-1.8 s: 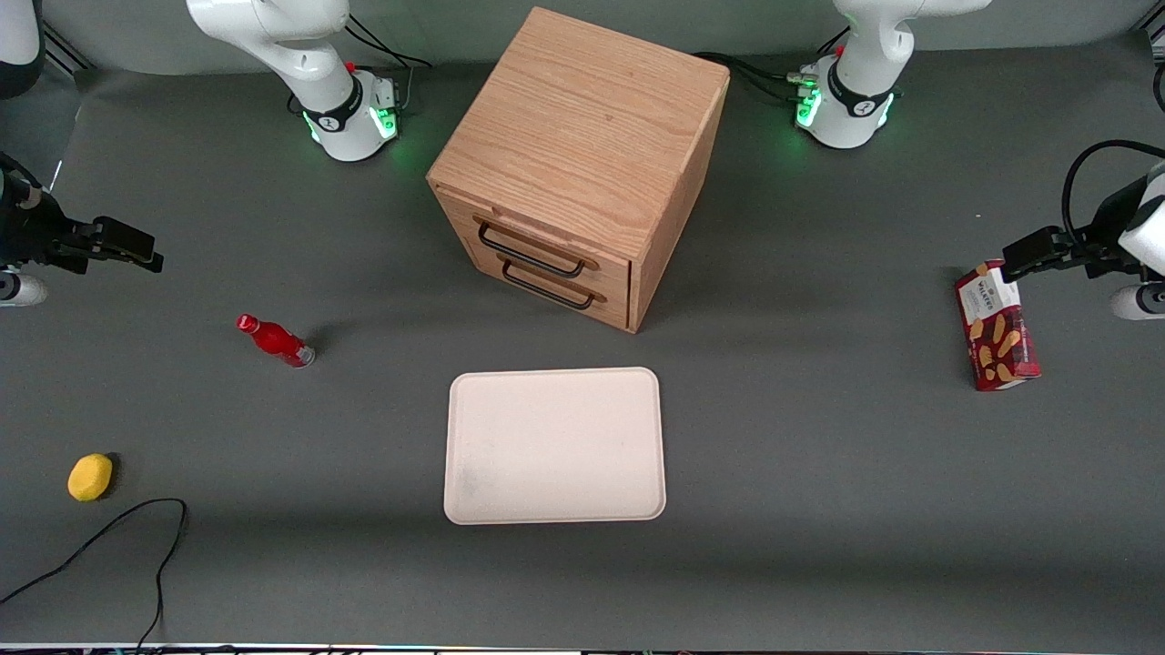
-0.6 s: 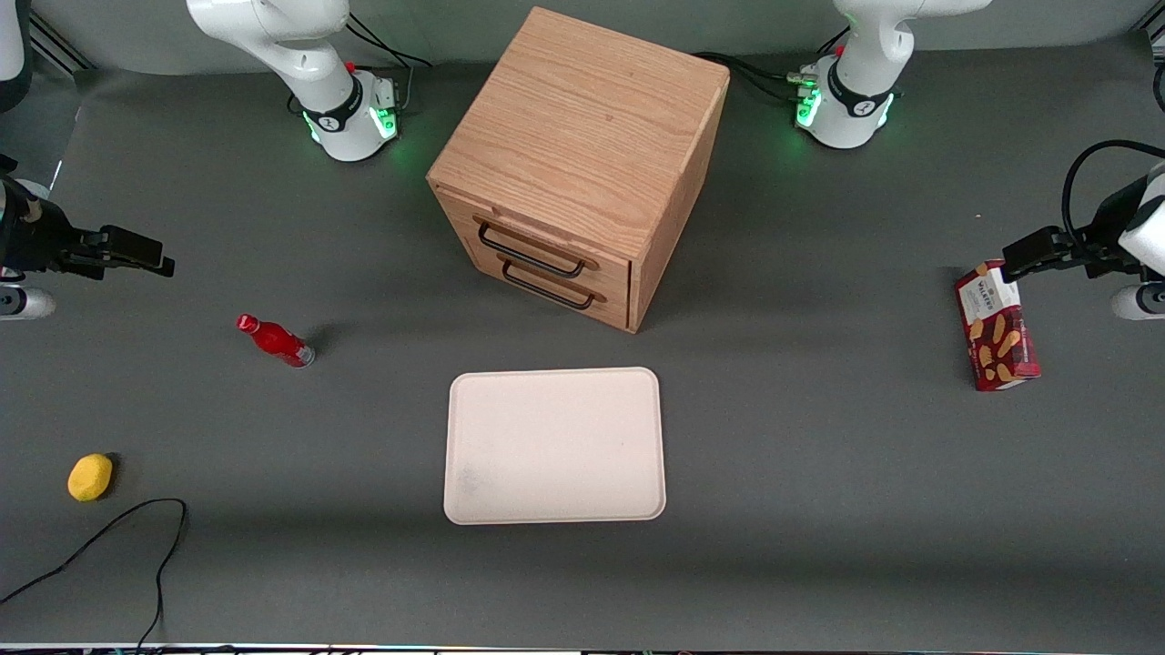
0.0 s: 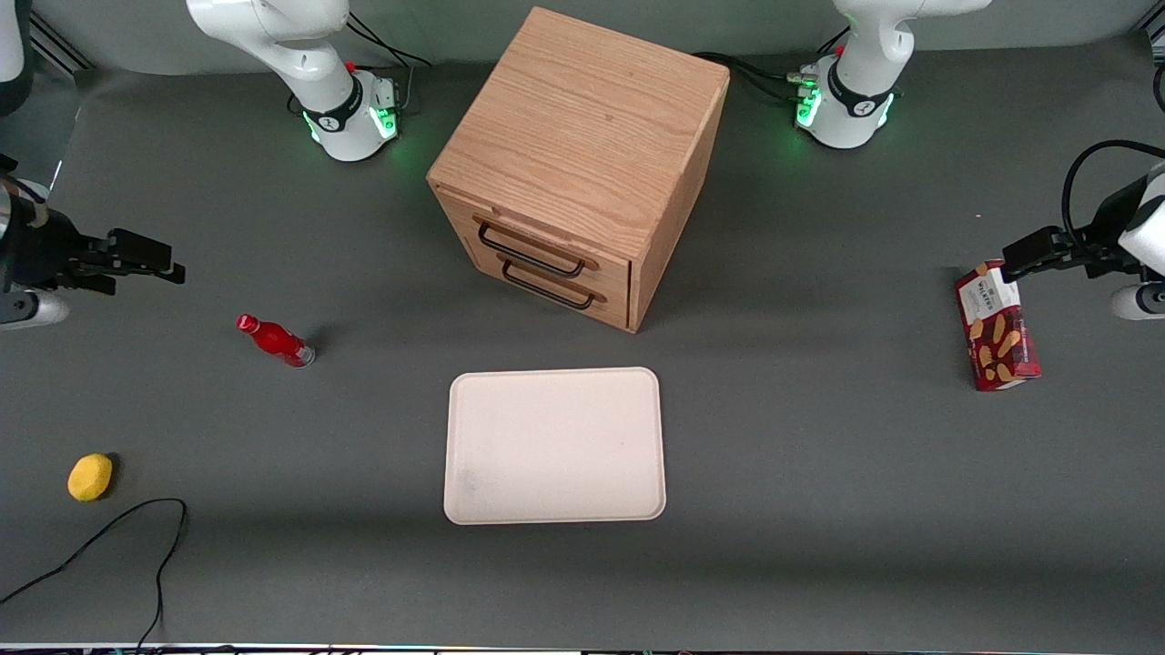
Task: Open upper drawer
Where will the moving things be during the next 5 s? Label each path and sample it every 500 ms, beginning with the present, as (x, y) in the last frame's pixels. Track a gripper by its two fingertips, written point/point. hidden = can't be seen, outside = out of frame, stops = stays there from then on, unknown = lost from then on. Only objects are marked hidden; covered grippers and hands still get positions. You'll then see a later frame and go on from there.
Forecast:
gripper: (118, 288)/(182, 278) (223, 306)/(285, 275) (345, 290)/(390, 235) (447, 316)/(470, 254) (481, 316)/(503, 256) (485, 306)/(510, 252) (501, 289)/(524, 236) (502, 296)/(526, 244) (507, 298)/(531, 247) (509, 305)/(533, 255) (508, 308)/(532, 259)

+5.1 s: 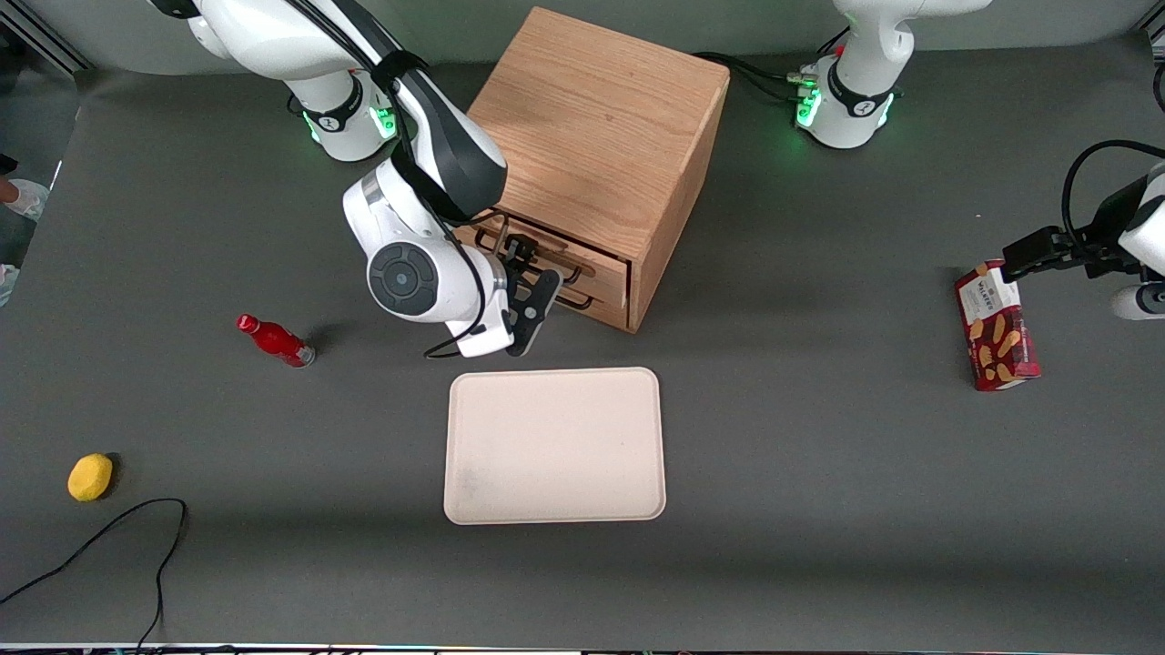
wooden upper drawer: (572, 173) (567, 181) (559, 195) (552, 209) (545, 222) (536, 237) (529, 251) (523, 263) (517, 273) (512, 284) (505, 295)
gripper: (506, 310)/(530, 261) (499, 318)/(524, 269) (488, 332)/(515, 283) (480, 351)/(507, 302) (469, 368)/(498, 319) (459, 384)/(488, 334) (458, 404)/(489, 355) (450, 416)/(482, 367) (438, 427)/(471, 379) (431, 437)/(465, 388) (423, 447)/(458, 399)

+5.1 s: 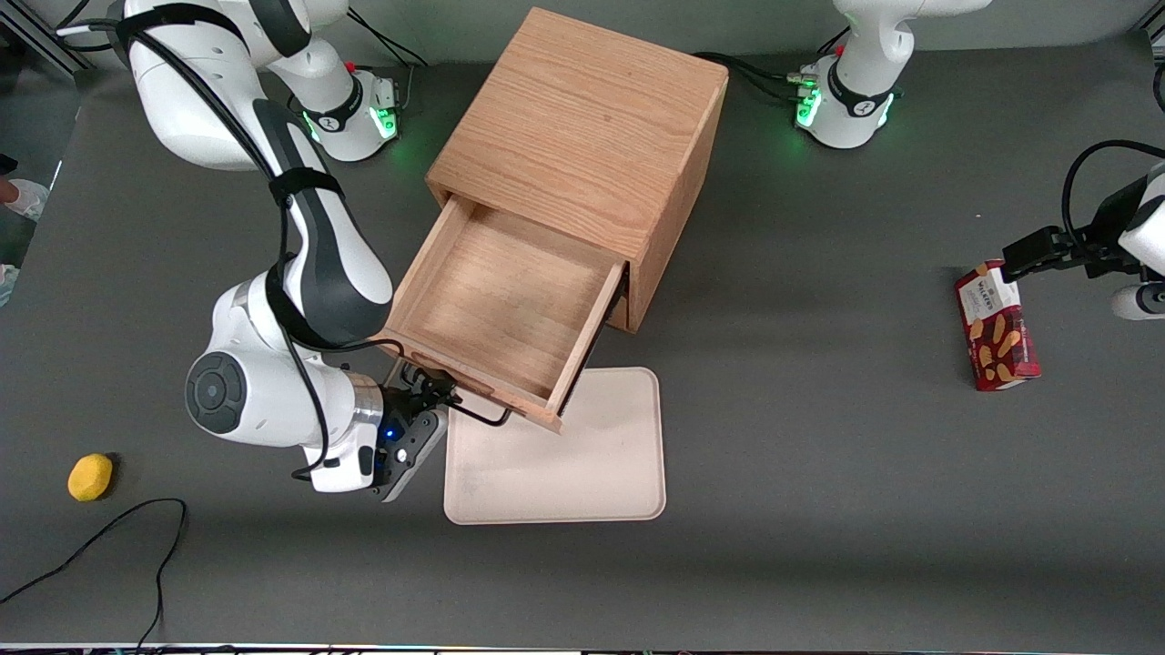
gripper: (422, 449)/(457, 401) (414, 454)/(450, 406) (407, 466)/(444, 418) (403, 468)/(441, 420) (403, 468)/(440, 420) (391, 470)/(430, 421) (366, 448)/(403, 397) (253, 398)/(298, 347) (141, 322)/(199, 288) (118, 285)/(183, 280) (128, 280)/(195, 277)

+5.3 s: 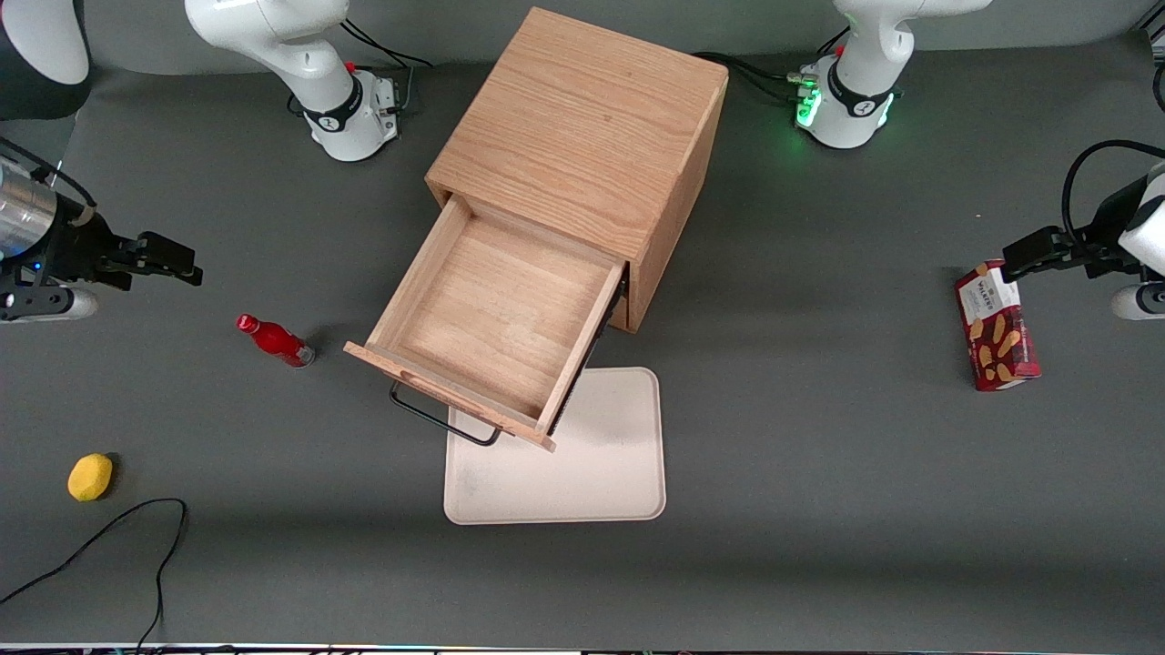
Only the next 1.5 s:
gripper: (133, 284)/(198, 280) (127, 264)/(192, 260) (118, 269)/(183, 261) (111, 271)/(176, 263)

